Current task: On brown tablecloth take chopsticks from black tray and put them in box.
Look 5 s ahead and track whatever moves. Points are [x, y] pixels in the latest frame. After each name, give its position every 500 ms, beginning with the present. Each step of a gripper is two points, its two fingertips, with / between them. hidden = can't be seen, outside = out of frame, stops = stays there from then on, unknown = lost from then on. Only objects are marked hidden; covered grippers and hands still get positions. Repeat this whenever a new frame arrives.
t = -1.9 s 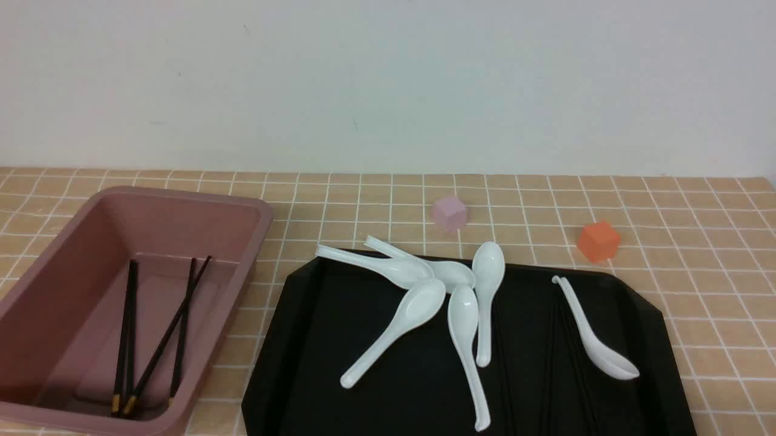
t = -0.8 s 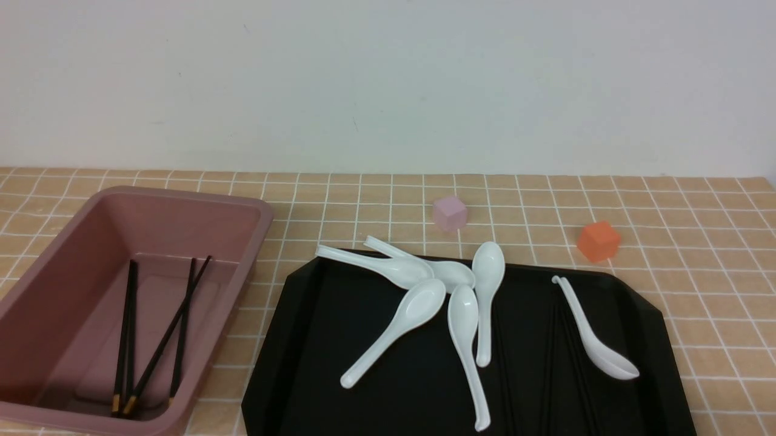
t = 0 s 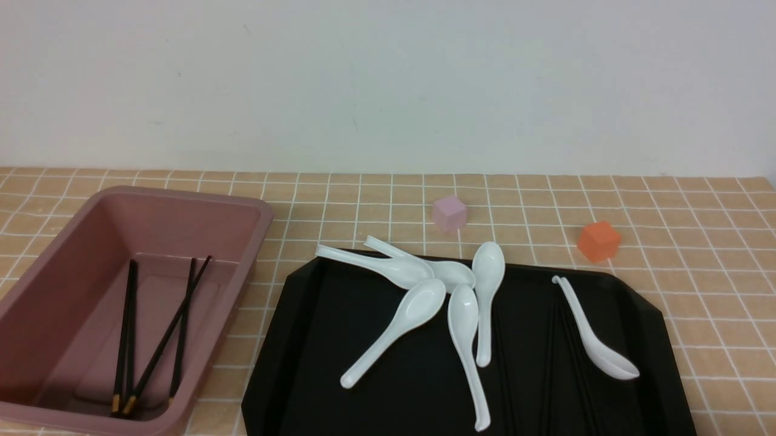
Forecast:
pair of black chopsticks with gold bands: [506, 373] [506, 373] [506, 373] [506, 373] [506, 373] [505, 366] [504, 354] [502, 342] [310, 248] [107, 230] [126, 292]
robot's right gripper: outside outside [725, 287]/[726, 288] [577, 386]/[594, 385] [499, 366]/[528, 362] [488, 378]/[516, 376] [493, 381]/[512, 381] [502, 360]/[517, 360] [308, 188]/[323, 190] [134, 225]/[150, 226] [144, 256]/[179, 252]

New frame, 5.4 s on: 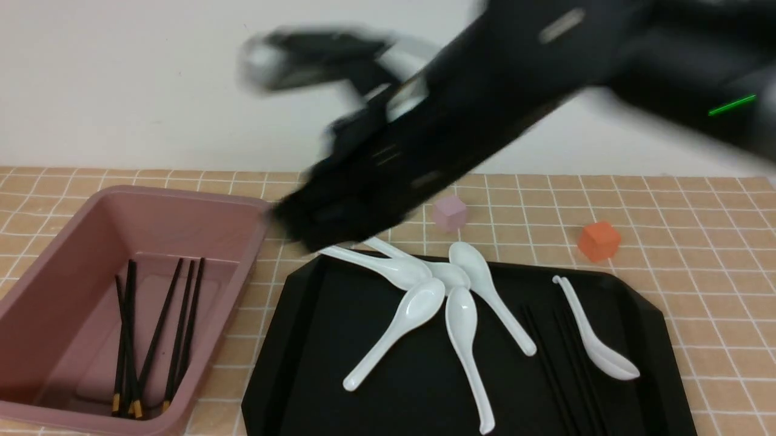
robot's right gripper: [310, 175]/[310, 175] [645, 72]/[646, 72] [721, 298]/[723, 297] [666, 382]/[668, 379] [662, 414]/[666, 410] outside outside stops

